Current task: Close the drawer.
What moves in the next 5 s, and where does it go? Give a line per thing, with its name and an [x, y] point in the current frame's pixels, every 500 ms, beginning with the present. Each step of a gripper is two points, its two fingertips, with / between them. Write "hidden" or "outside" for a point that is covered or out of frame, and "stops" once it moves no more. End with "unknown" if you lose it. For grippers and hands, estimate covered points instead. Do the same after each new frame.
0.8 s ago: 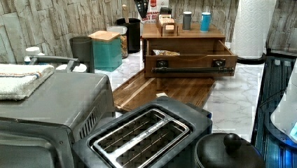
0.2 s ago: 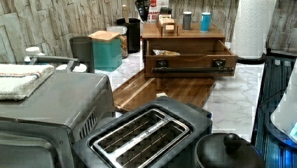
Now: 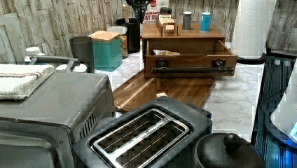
wooden drawer with dark bar handle: [189, 59] [189, 59] [189, 59] [189, 59] [189, 59] [189, 59] [188, 58] [188, 56] [186, 53] [184, 50] [183, 49]
black robot gripper: [141, 24]/[140, 23] [147, 38]/[146, 37] [157, 64]/[156, 62] [177, 76]/[176, 74] [185, 82]/[184, 80] [189, 85]/[188, 83] [188, 81]/[187, 79] [188, 77]/[187, 75] [181, 70]/[181, 69] [175, 65]/[175, 63] [171, 61]/[170, 59]

